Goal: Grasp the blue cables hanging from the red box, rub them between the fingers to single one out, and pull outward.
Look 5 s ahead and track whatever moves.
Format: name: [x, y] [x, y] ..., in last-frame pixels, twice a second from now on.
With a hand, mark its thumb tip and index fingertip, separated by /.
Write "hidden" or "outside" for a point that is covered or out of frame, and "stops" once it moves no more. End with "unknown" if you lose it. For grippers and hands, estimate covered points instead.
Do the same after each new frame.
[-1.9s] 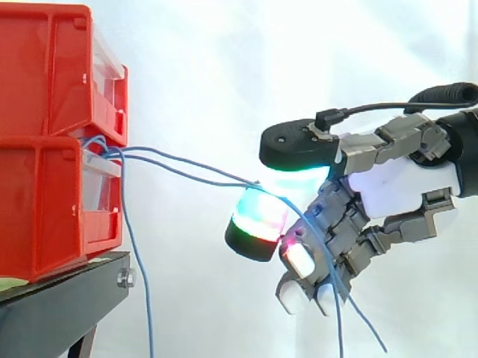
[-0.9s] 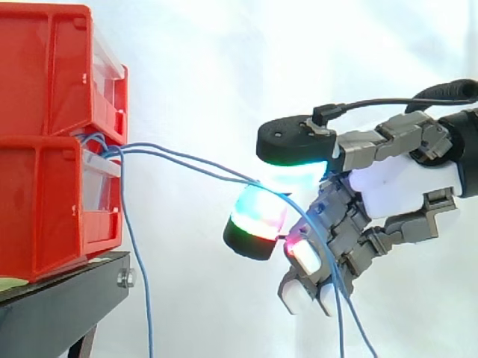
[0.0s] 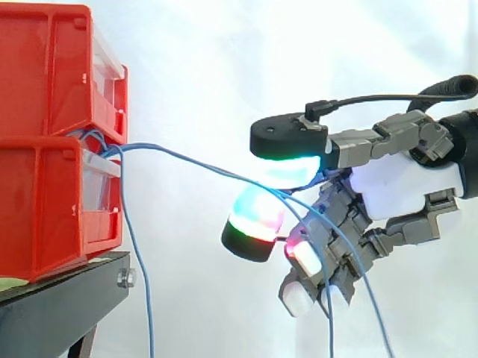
blue cable: [264, 186] [256, 179] [255, 169] [255, 170] [254, 171] [266, 182] [272, 183] [265, 180] [255, 174] stops
blue cable: [249, 181] [249, 179] [249, 170] [252, 173] [252, 175] [253, 178] [259, 179] [251, 174] stops
five-fingered robot hand: [265, 173]/[259, 196] [266, 165]/[260, 195] [276, 177]/[263, 188] [277, 169]/[264, 189] [274, 169]/[264, 190] [280, 183]/[264, 191] [289, 200]/[264, 192] [284, 190]/[262, 191] [280, 185]/[261, 191] [294, 201]/[264, 192] [278, 169]/[265, 190]

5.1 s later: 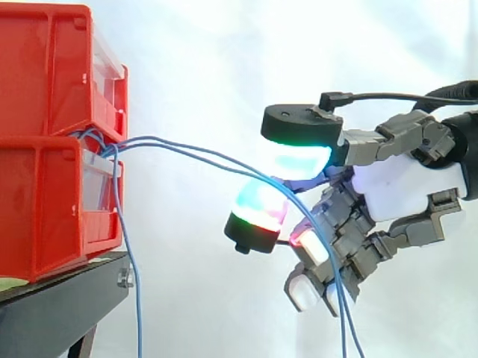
blue cable: [254, 170] [277, 207] [284, 210] [279, 207] [277, 207] [279, 210] [285, 212] [294, 212] [294, 210] [290, 204] [273, 243]
blue cable: [252, 175] [265, 207] [266, 211] [264, 211] [260, 212] [201, 222] [126, 236] [139, 243] stops
five-fingered robot hand: [275, 163]/[265, 189] [295, 206]/[286, 221] [293, 203]/[284, 222] [297, 211]/[285, 222] [306, 224]/[284, 222] [306, 222]/[282, 222] [293, 202]/[284, 222] [291, 204]/[287, 220] [291, 203]/[287, 218] [293, 196]/[288, 214] [315, 254]/[311, 267]

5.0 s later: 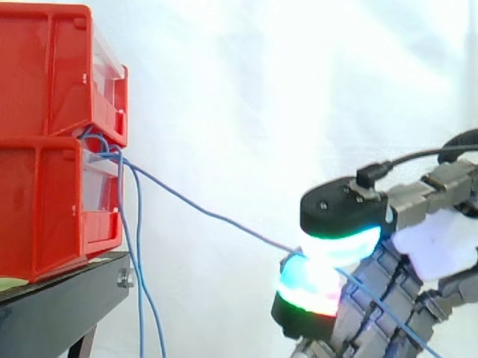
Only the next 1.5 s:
blue cable: [273, 243] [264, 242] [267, 229] [267, 229]
five-fingered robot hand: [315, 254]/[311, 267] [302, 248]/[298, 262] [294, 231]/[288, 245] [294, 232]/[288, 245]

